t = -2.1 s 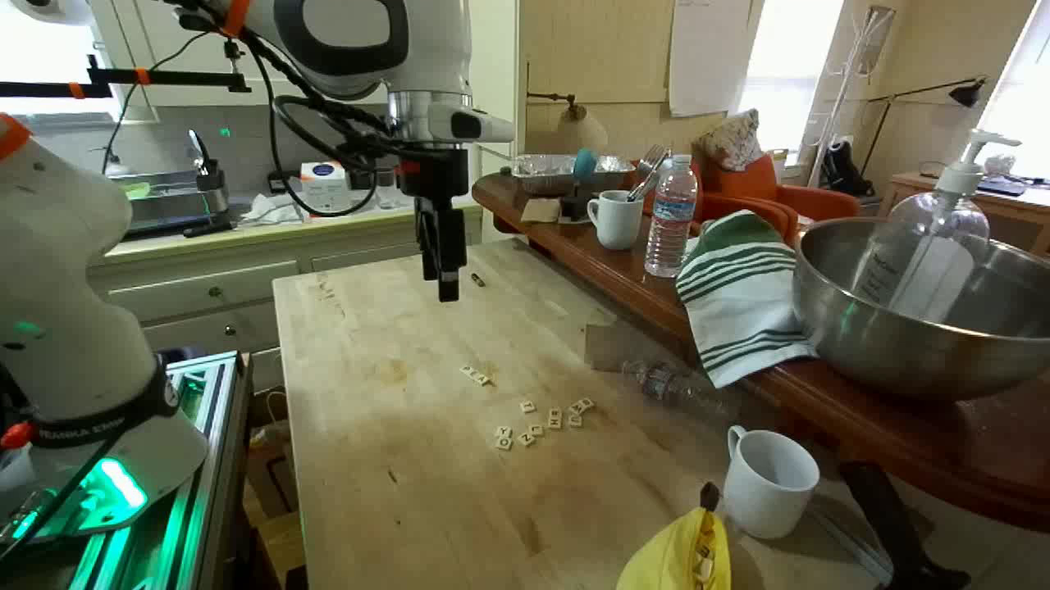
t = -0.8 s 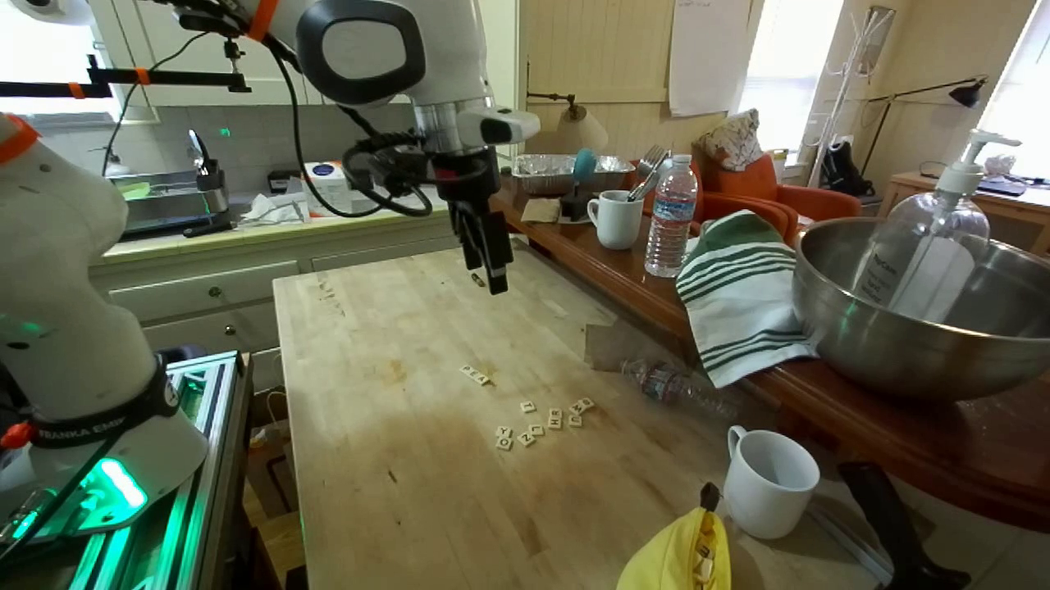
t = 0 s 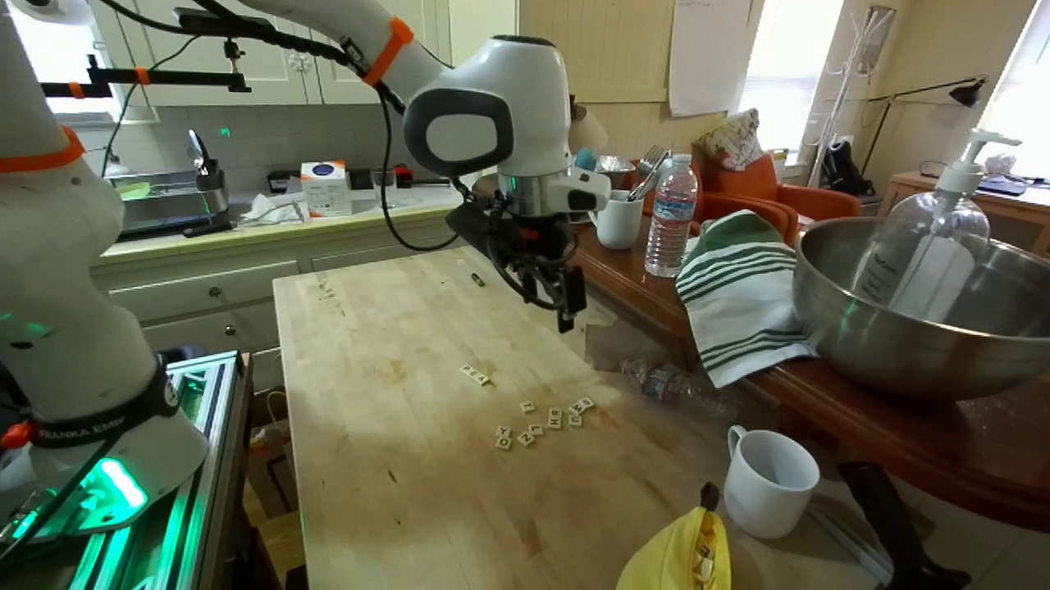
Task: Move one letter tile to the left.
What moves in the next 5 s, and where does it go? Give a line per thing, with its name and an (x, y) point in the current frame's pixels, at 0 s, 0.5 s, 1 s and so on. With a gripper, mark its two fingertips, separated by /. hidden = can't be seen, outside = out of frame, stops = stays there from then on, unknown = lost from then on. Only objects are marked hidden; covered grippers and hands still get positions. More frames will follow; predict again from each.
gripper: (564, 330)/(531, 303) (582, 347)/(546, 320) (584, 348)/(545, 324) (594, 368)/(550, 346) (596, 378)/(553, 354) (605, 384)/(575, 363) (599, 390)/(592, 384) (596, 392)/(596, 392) stops

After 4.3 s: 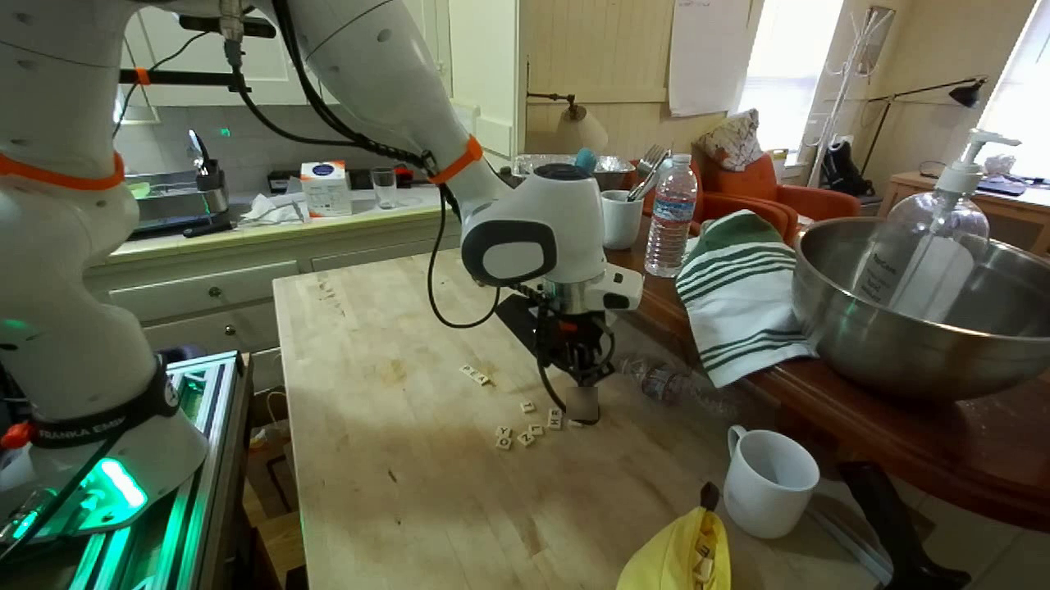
cream letter tile: (586, 403) (586, 403) (586, 403) (585, 403) (584, 402) (583, 401) (579, 399) (566, 395) (550, 393) (535, 392) (521, 391)
gripper: (587, 395)/(587, 394) (589, 398)/(589, 398) (592, 401)/(592, 401) (599, 403)/(599, 402) (600, 401)/(599, 401) (595, 403)/(595, 402) (588, 402)/(588, 402) (577, 399)/(577, 398) (558, 395)/(558, 394) (538, 395)/(538, 395) (518, 394)/(519, 394)

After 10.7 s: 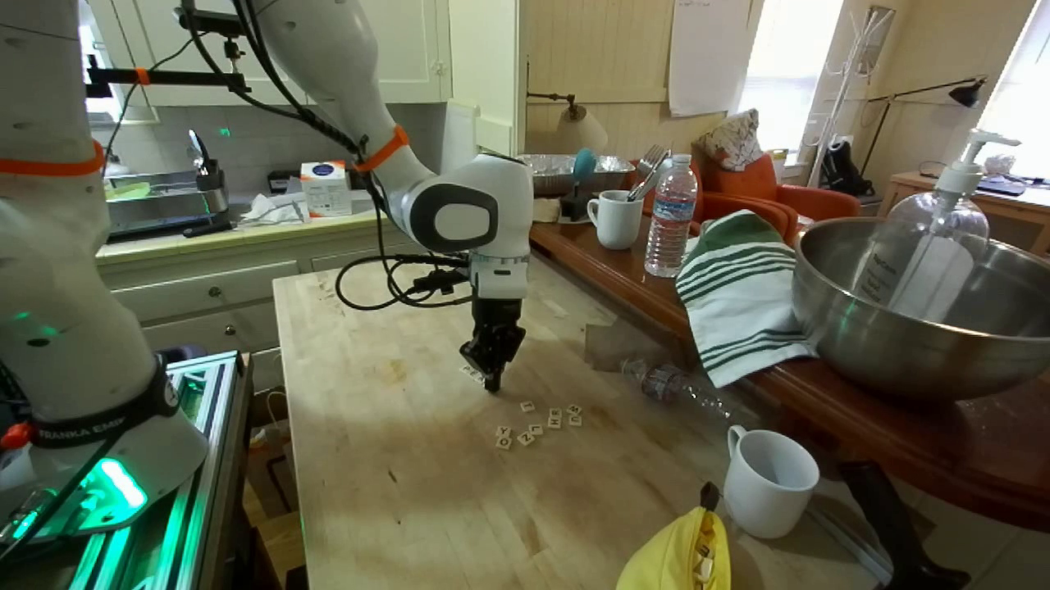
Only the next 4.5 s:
gripper: (493, 390)/(493, 389) (491, 385)/(491, 385) (491, 385)/(491, 385) (492, 385)/(492, 385) (496, 384)/(496, 384) (497, 372)/(497, 372) (503, 352)/(505, 348) (504, 347)/(497, 328) (501, 343)/(475, 321) (493, 336)/(459, 317)

